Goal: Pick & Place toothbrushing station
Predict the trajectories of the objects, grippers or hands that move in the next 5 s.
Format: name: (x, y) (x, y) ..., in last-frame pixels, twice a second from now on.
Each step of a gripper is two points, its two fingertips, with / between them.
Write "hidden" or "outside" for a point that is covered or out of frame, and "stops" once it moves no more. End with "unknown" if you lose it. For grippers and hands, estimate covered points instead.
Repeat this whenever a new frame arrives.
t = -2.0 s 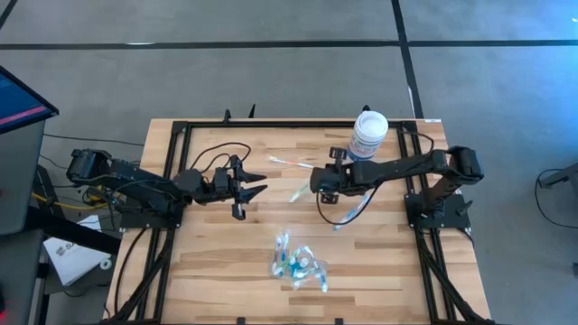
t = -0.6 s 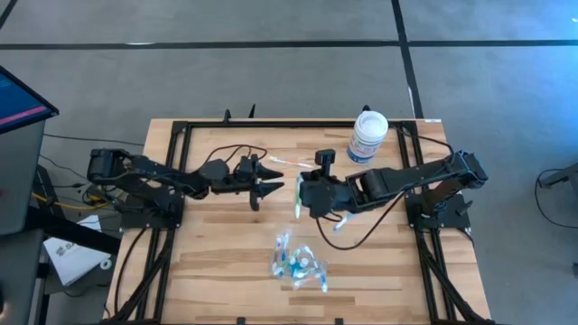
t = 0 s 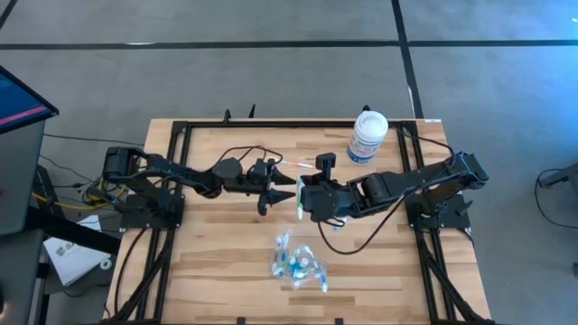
green wrapped toothbrush: (300, 198) (299, 199) (297, 199) (298, 198) (298, 197) (294, 198) (276, 200) (263, 218) (264, 233) (270, 243) (276, 252)
robot's left gripper: (297, 183)/(296, 193) (297, 187)/(295, 198) (299, 186)/(297, 196) (299, 187)/(298, 192) (298, 189)/(298, 190) (298, 189)/(298, 189) (279, 191)/(279, 191) (263, 213)/(263, 213) (260, 230)/(260, 230) (269, 244)/(269, 244) (279, 252)/(279, 252)
robot's right gripper: (302, 177)/(302, 177) (301, 177)/(301, 177) (299, 177)/(299, 177) (299, 178)/(299, 178) (299, 179)/(299, 179) (302, 181)/(302, 178) (317, 178)/(319, 171) (322, 177)/(324, 171) stops

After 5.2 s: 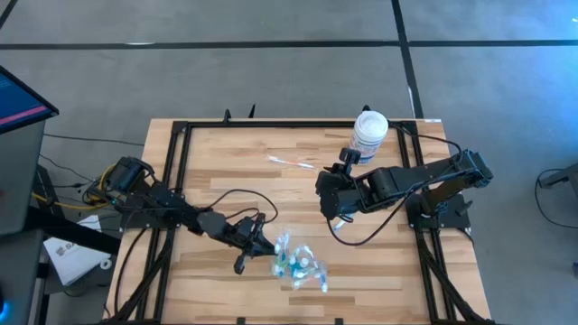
robot's left gripper: (279, 252)/(279, 253) (277, 256)/(277, 256) (279, 255)/(279, 255) (279, 255)/(279, 255) (278, 256)/(278, 256) (278, 255)/(277, 259) (275, 246)/(272, 256) (266, 196)/(268, 204) (262, 165)/(265, 170) (265, 157)/(269, 162) (265, 156)/(269, 161)

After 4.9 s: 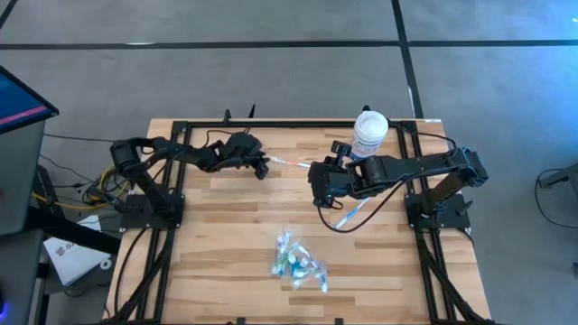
orange wrapped toothbrush: (291, 162) (291, 162) (291, 162) (291, 162) (291, 162) (286, 171) (282, 179) (280, 179) stops
robot's left gripper: (265, 155)/(269, 160) (263, 156)/(266, 161) (264, 158)/(268, 163) (267, 158)/(270, 162) (270, 162)/(270, 162) (273, 160)/(273, 160) (275, 159)/(275, 159) (275, 156)/(275, 156) (273, 159)/(273, 159) (274, 161)/(274, 161) (275, 164)/(275, 165)
robot's right gripper: (316, 170)/(318, 165) (316, 170)/(318, 165) (314, 170)/(316, 164) (314, 171)/(316, 165) (314, 171)/(316, 165) (314, 171)/(316, 165) (307, 175)/(309, 169) (296, 178)/(298, 172) (283, 182)/(284, 177) (280, 181)/(281, 176) (274, 182)/(275, 177)

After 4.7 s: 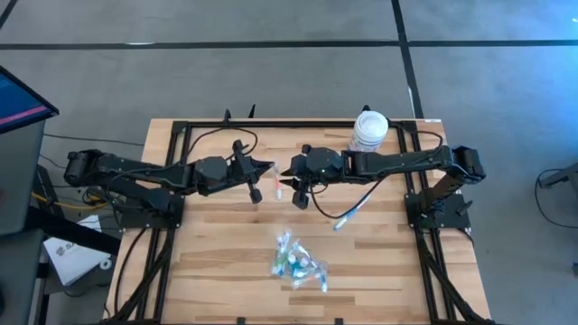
orange wrapped toothbrush: (277, 181) (275, 181) (274, 181) (273, 182) (275, 186) (292, 201) (309, 216) (321, 233) (322, 248) (321, 252) (324, 263)
robot's right gripper: (280, 180)/(281, 175) (274, 180)/(275, 175) (273, 176)/(274, 171) (272, 177)/(272, 177) (273, 184)/(273, 184) (286, 201)/(286, 201) (305, 212)/(305, 212) (321, 229)/(321, 229) (321, 246)/(321, 246) (318, 250)/(318, 250) (324, 260)/(324, 260)

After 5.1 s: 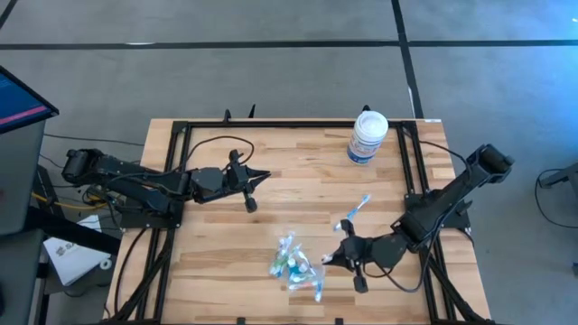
orange wrapped toothbrush: (324, 265) (319, 268) (312, 264) (308, 264) (307, 264) stops
robot's right gripper: (323, 262)/(323, 262) (318, 266)/(318, 266) (315, 261)/(315, 261) (314, 263)/(314, 262) (316, 267)/(315, 260) (326, 257)/(325, 249) (341, 236)/(342, 229) (359, 213)/(361, 206) (362, 207)/(363, 200) (362, 211)/(362, 200) (363, 213)/(362, 204)

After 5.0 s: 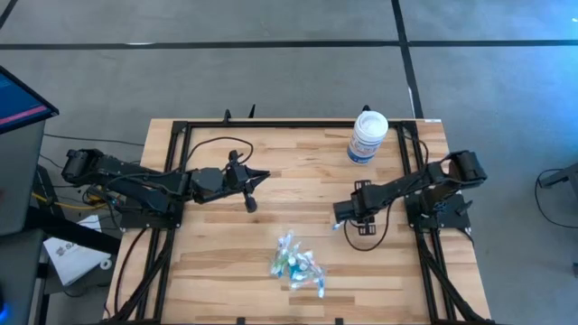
blue wrapped toothbrush: (352, 212) (352, 212) hidden (350, 211) (342, 209) (329, 199) (315, 193) (308, 185) (306, 187) stops
robot's left gripper: (269, 172)/(270, 174) (269, 172)/(270, 174) (269, 172)/(270, 174) (269, 172)/(270, 174) (269, 172)/(270, 174) (269, 172)/(270, 174) (272, 178)/(272, 179) (273, 181)/(273, 183) (282, 182)/(282, 186) (299, 185)/(298, 189) (300, 179)/(299, 183)
robot's right gripper: (363, 213)/(362, 204) (359, 212)/(357, 203) (359, 213)/(358, 205) (359, 209)/(359, 209) (352, 205)/(352, 205) (334, 197)/(334, 197) (322, 196)/(322, 196) (315, 195)/(315, 195) (309, 196)/(309, 196) stops

